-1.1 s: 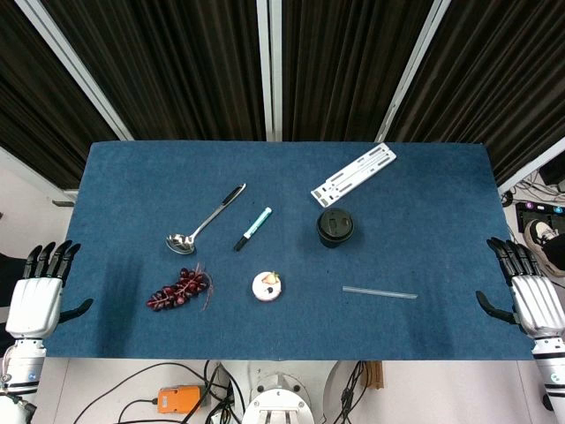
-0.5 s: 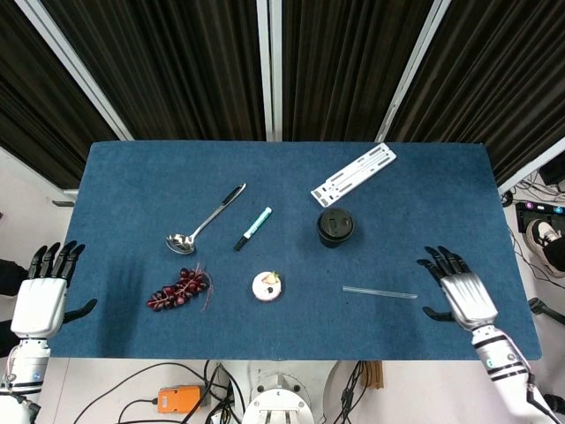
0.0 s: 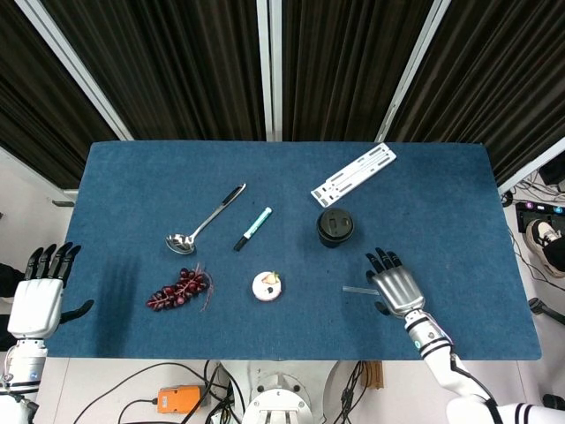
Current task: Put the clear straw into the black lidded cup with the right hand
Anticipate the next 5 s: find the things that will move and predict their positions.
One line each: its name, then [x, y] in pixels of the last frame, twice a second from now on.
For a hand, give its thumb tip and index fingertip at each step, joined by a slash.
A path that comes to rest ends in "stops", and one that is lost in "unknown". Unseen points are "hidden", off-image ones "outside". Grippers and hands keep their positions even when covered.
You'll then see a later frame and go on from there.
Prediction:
clear straw: [380, 292] [380, 292] [379, 288] [372, 265] [359, 216] [339, 210] [338, 215] [339, 215] [345, 217] [347, 221] [346, 222]
right robot hand: [376, 303]/[367, 273] [372, 298]/[362, 273] [370, 292]/[364, 273] [364, 266]/[362, 255] [355, 216]/[356, 205] [335, 209]/[336, 198] [332, 211]/[333, 201] [336, 213]/[337, 202] [345, 216]/[347, 198] [364, 224]/[369, 181] [395, 227]/[404, 176]

